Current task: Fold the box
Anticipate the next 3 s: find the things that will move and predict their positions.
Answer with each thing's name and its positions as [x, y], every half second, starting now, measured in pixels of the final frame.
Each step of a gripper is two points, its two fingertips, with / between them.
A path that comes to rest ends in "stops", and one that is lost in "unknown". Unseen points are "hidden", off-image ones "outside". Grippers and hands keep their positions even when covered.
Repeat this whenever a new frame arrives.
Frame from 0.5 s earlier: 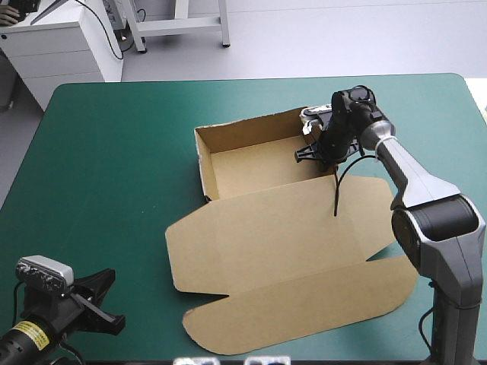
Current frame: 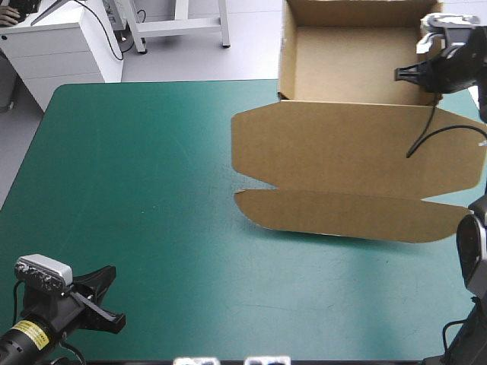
brown cardboard box: [358, 122] [371, 142] [385, 163] [398, 183] stops
right gripper: [417, 81]/[427, 75] [426, 86]/[438, 75] [435, 90]/[449, 75] [444, 95]/[460, 75] [380, 179]/[407, 156] [376, 261]/[394, 226] [377, 316]/[396, 268]

